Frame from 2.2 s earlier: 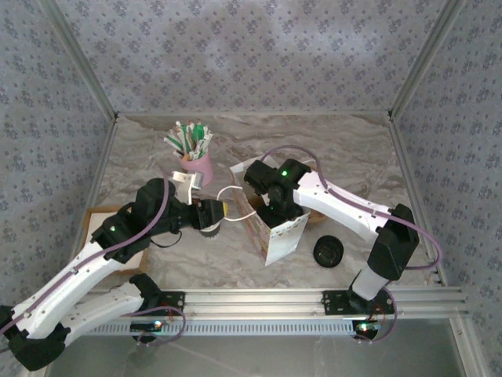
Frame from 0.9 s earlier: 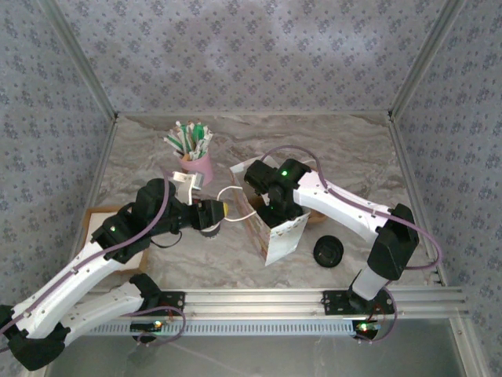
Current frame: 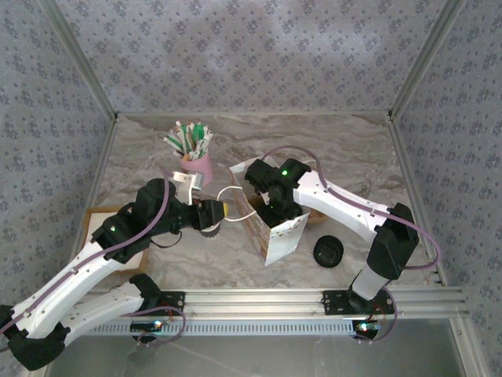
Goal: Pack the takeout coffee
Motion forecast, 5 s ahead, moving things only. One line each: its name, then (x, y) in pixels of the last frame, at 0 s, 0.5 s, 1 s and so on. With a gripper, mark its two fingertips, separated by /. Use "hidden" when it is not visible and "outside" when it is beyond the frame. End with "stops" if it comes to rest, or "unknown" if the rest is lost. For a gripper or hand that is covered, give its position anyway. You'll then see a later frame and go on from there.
robot's left gripper: (218, 207)/(227, 207) (218, 207)/(227, 207) (219, 207)/(227, 207) (218, 207)/(227, 207) (216, 207)/(228, 208) (196, 201)/(216, 203) (192, 190)/(216, 195) (199, 189)/(224, 196) stops

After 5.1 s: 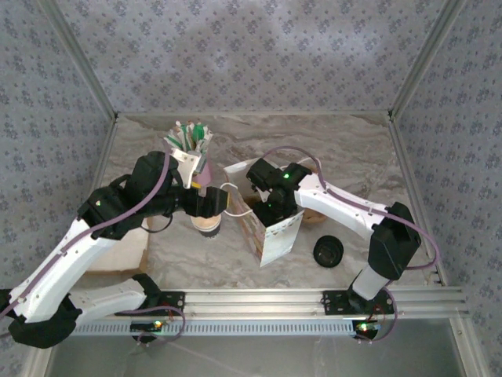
robot's right gripper: (260, 225)/(278, 217) (259, 225)/(278, 217) (257, 226)/(277, 218) (257, 226)/(276, 218) (257, 228)/(276, 219) (257, 229)/(277, 219) (256, 230)/(278, 220) (256, 231)/(279, 220) stops

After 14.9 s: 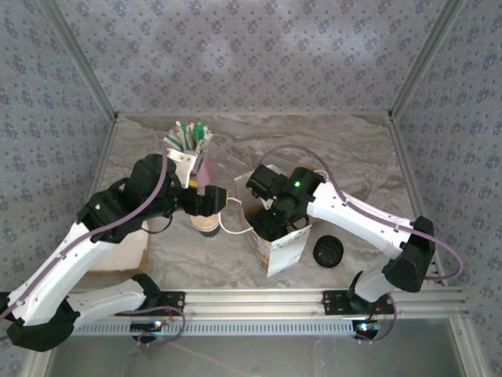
robot's left gripper: (198, 186)/(225, 193) (195, 186)/(222, 192) (191, 185)/(217, 192) (181, 185)/(206, 192) (159, 191)/(184, 197) (150, 195)/(180, 196) (155, 177)/(188, 175) (159, 160)/(185, 153) (168, 156)/(179, 152) (179, 157)/(189, 153) (182, 158)/(190, 154)
robot's right gripper: (260, 233)/(286, 218) (260, 231)/(287, 215) (261, 224)/(288, 209) (266, 218)/(293, 204) (281, 216)/(308, 203) (293, 199)/(323, 193) (293, 169)/(320, 171) (281, 136)/(307, 142) (267, 122)/(289, 130) (266, 124)/(288, 131) (267, 126)/(288, 134)

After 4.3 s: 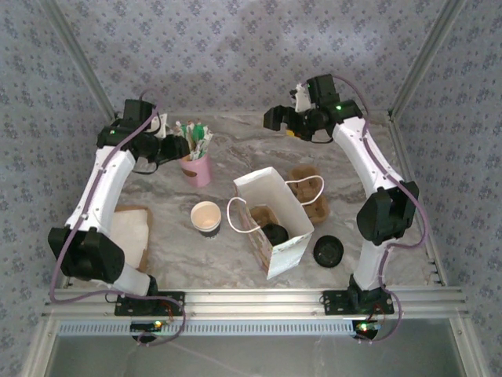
brown stick packet: (189, 143) (187, 144) (185, 144) (184, 145) (183, 145) (183, 143) (196, 144) (216, 148) (236, 152) (252, 162) (255, 174)
robot's left gripper: (176, 155)/(187, 152) (180, 159)/(191, 153) (183, 158)/(190, 155) (186, 157)/(188, 156) (186, 157)/(186, 157) (181, 143)/(181, 143) (184, 128)/(184, 128) (203, 122)/(203, 122) (230, 141)/(230, 141) (250, 154)/(250, 154) (254, 161)/(254, 161)
robot's right gripper: (265, 125)/(287, 133) (267, 125)/(288, 133) (267, 127)/(288, 135) (267, 127)/(288, 135) (267, 127)/(287, 135) (268, 127)/(288, 135) (271, 122)/(292, 129) (276, 125)/(297, 132) (281, 130)/(302, 137) (285, 133)/(306, 140) (286, 137)/(307, 145)

